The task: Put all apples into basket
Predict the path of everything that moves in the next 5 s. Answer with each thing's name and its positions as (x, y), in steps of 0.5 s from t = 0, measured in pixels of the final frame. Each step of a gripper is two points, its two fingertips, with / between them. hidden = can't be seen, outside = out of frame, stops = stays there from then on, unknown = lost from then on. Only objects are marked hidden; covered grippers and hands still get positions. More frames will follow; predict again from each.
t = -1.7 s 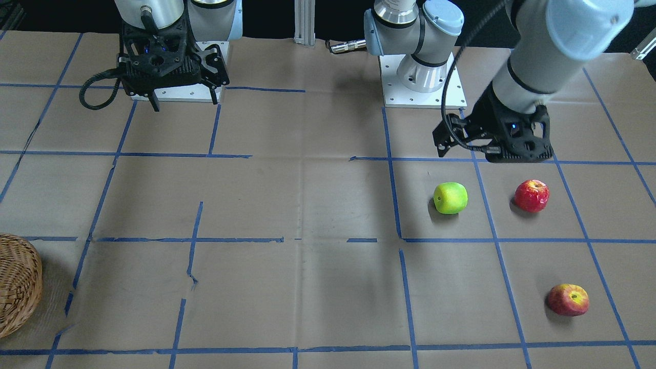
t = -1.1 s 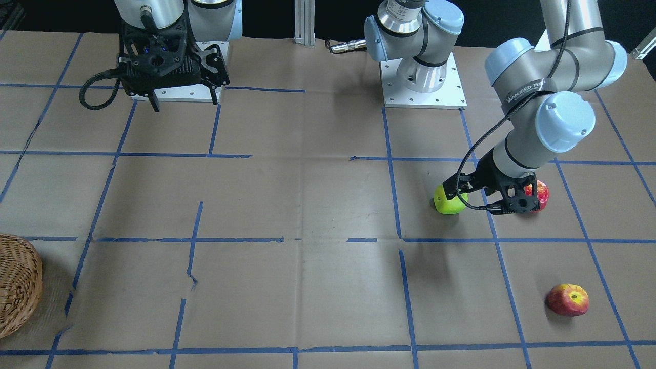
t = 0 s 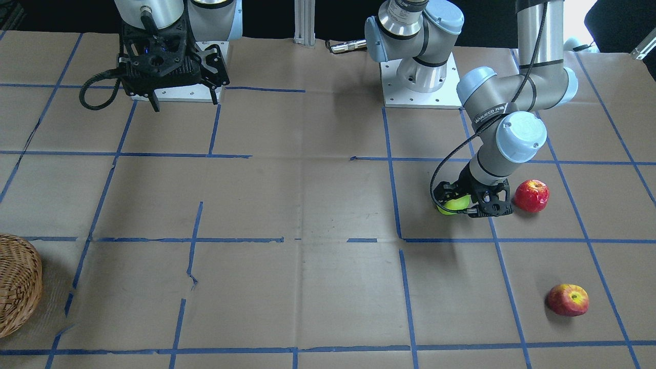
green apple: (450, 198) (416, 207) (382, 216) (344, 229) (302, 244) (292, 247) (292, 246) (292, 245) (292, 245) (284, 249) (269, 257)
robot's left gripper: (471, 200)/(440, 202) (466, 202)/(441, 204) (435, 207)/(407, 207) (342, 242)/(311, 235) (307, 256)/(279, 248) (311, 251)/(280, 245) (348, 241)/(304, 236) (515, 208)/(470, 204) (579, 194)/(540, 190) (563, 193)/(528, 190) (552, 192)/(518, 188)
robot's right gripper: (214, 103)/(161, 109) (214, 103)/(162, 109) (214, 103)/(162, 109) (214, 103)/(162, 109) (212, 104)/(159, 110) (204, 111)/(153, 106) (202, 136)/(156, 129) (245, 197)/(202, 192) (309, 227)/(269, 225) (312, 245)/(274, 246) (303, 251)/(273, 253)

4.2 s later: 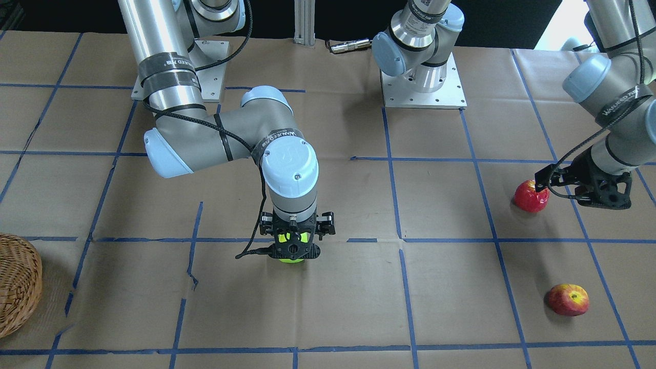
green apple: (292, 245) (277, 253) (262, 260) (136, 262) hidden hidden hidden hidden hidden hidden hidden
red apple: (531, 196) (531, 196) (531, 196) (535, 198) (514, 193) (453, 197) (369, 217) (328, 236) (291, 253) stops
robot's left gripper: (572, 193)/(536, 189) (557, 192)/(523, 189) (552, 195)/(518, 190) (554, 207)/(524, 203) (541, 198)/(513, 195) (458, 198)/(429, 191) (381, 229)/(351, 219) (323, 261)/(294, 250) (316, 261)/(281, 247) (368, 250)/(326, 239) (539, 223)/(496, 212)
robot's right gripper: (318, 236)/(279, 236) (306, 248)/(273, 250) (291, 256)/(260, 258) (170, 268)/(134, 270) (1, 259)/outside outside outside outside (3, 232)/outside (128, 214)/(82, 219) (236, 228)/(194, 229)

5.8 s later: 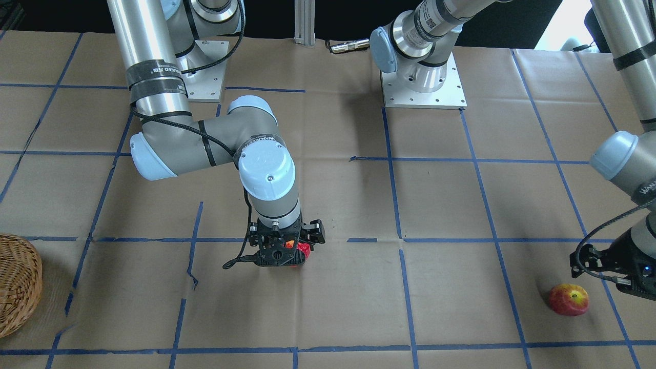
red apple: (292, 249) (292, 249) (187, 254) (66, 260) hidden hidden hidden hidden hidden hidden hidden
red-yellow apple: (567, 299) (567, 299) (567, 299) (567, 299) (504, 285) (402, 260) (331, 244) (315, 241) (299, 238) stops
robot's left gripper: (618, 285)/(574, 274) (601, 295)/(561, 284) (592, 298)/(553, 288) (581, 302)/(546, 292) (568, 303)/(541, 295) (453, 277)/(424, 270) (326, 239)/(299, 235) (309, 237)/(284, 233) (318, 236)/(281, 230) (372, 222)/(330, 218) (452, 148)/(407, 148)
robot's right gripper: (310, 247)/(271, 248) (309, 249)/(278, 250) (260, 264)/(228, 263) (94, 265)/(56, 265) outside outside outside outside (106, 224)/(60, 228) (222, 229)/(179, 226) (291, 238)/(251, 234)

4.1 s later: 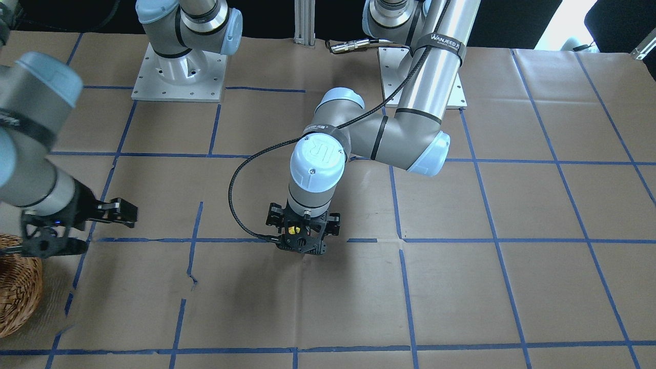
red-yellow apple: (296, 238) (296, 238) (296, 238) (296, 238) (277, 246) (255, 256) (178, 262) (97, 268) (16, 275) (8, 278) (10, 279)
robot's left gripper: (321, 235)/(283, 229) (392, 214)/(349, 211) (458, 135)/(412, 135) (467, 97)/(422, 97) (473, 104)/(426, 105) (474, 109)/(427, 110) stops
robot's right gripper: (128, 224)/(83, 227) (238, 231)/(196, 227) (298, 238)/(258, 234) (316, 235)/(278, 233) (312, 236)/(282, 234) (276, 252)/(249, 249) (120, 268)/(86, 267) (8, 269)/outside (11, 272)/outside (16, 257)/outside (68, 193)/(12, 201)

